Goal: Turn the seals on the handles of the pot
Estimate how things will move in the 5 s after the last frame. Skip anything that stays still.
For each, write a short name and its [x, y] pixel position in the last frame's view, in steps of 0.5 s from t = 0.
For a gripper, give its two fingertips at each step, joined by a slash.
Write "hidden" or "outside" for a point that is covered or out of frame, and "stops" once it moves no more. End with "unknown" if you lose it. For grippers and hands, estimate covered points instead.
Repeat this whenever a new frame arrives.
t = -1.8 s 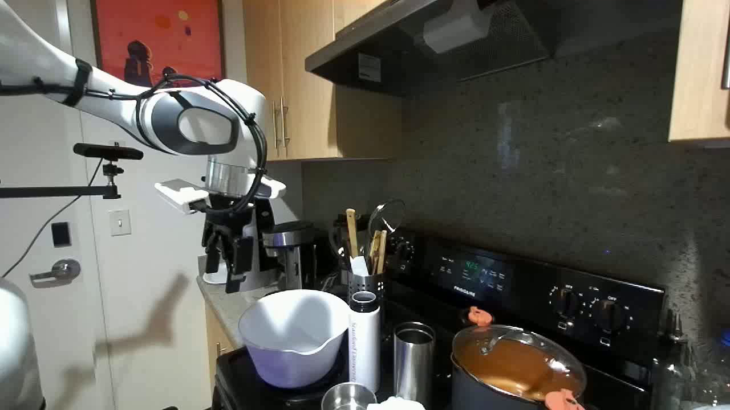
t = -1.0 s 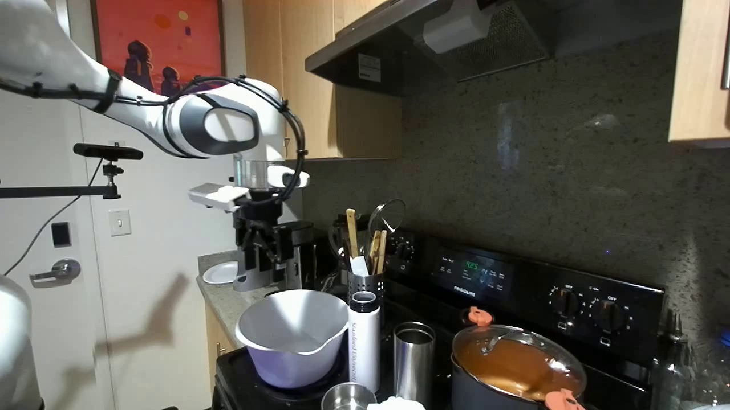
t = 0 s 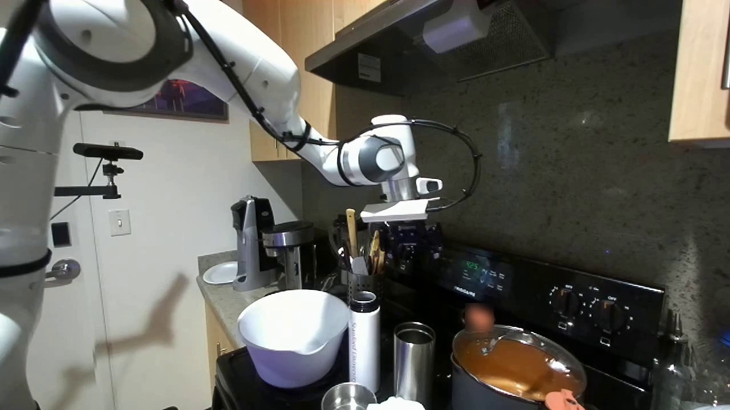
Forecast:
gripper: [433, 266]/[398, 266] [466, 279]/[430, 279] [463, 282]/[427, 282] [456, 285]/[421, 284] [475, 299]/[440, 298] [491, 299]/[455, 298] [501, 301]/[464, 300] [503, 313]/[465, 311] [493, 312]/[471, 311] [486, 312]/[478, 312] [485, 311]/[477, 311]

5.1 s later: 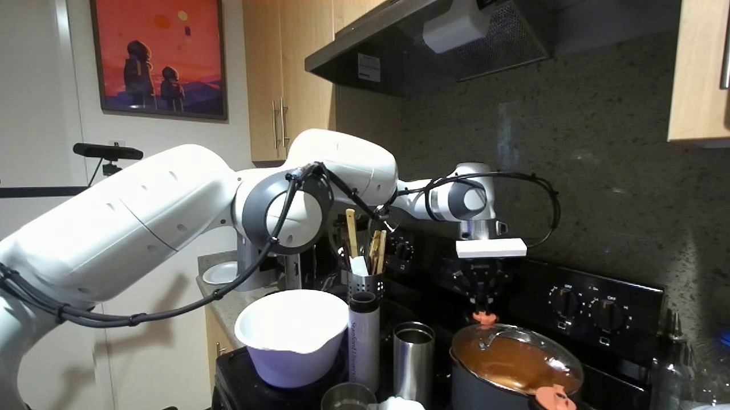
orange handle seal: [555, 399] [546, 396] [543, 396] [541, 395] stops
gripper: [485, 311]/[478, 311] [487, 310]/[480, 311] [486, 308]/[481, 310] [486, 308]/[481, 310] [483, 307]/[481, 310] [477, 305]/[476, 308] [481, 293]/[476, 300] [493, 284]/[469, 292] [526, 283]/[490, 289] [554, 289]/[509, 292] [560, 296]/[512, 295]

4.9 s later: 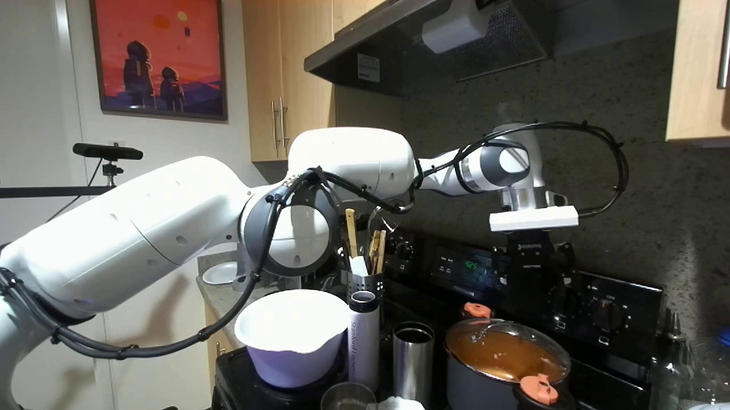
gripper: [561, 295]/[513, 295] [554, 291]/[506, 290] [549, 285]/[502, 284] [558, 287]/[509, 287] [586, 291]/[531, 291] [592, 306]/[535, 303] [617, 324]/[553, 320] [629, 340]/[561, 335] [640, 362]/[566, 355] [625, 388]/[549, 376] [574, 399]/[507, 384]

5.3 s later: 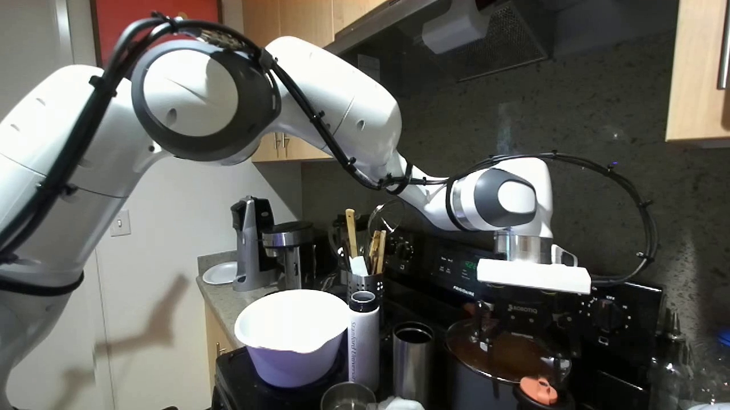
orange handle seal: [540, 389] [540, 389] [540, 389] [540, 389] [539, 390] [539, 390] [541, 388] [546, 383] [549, 380] stops
gripper: [555, 380]/[494, 367] [563, 371]/[501, 360] [568, 376]/[505, 364] [564, 387]/[516, 377] [551, 390]/[538, 387] [551, 390]/[538, 387] [554, 387]/[542, 385] [560, 379]/[548, 378] [561, 377]/[552, 378] stops

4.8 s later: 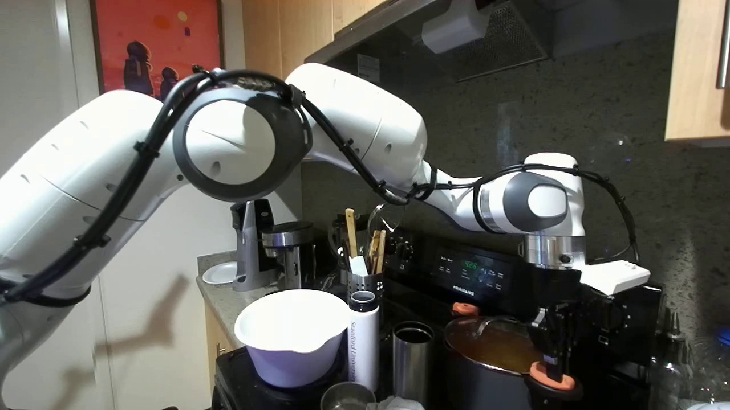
dark pot with glass lid: [504, 366] [503, 366] [502, 366] [499, 365] [483, 362] [466, 359] stops
orange handle seal: [464, 309] [465, 309] [467, 309] [466, 308] [452, 304] [435, 300] stops
orange handle seal: [552, 376] [550, 377] [547, 376] [538, 375] [517, 365] [498, 354] stops
gripper: [561, 373]/[556, 376] [558, 373]/[556, 377] [551, 371]/[552, 376] [545, 371]/[548, 377] [510, 347]/[514, 352] [507, 344]/[516, 357] [516, 316]/[513, 335] [524, 289]/[500, 300] [527, 273]/[488, 281] [514, 270]/[471, 275] [501, 274]/[457, 278]

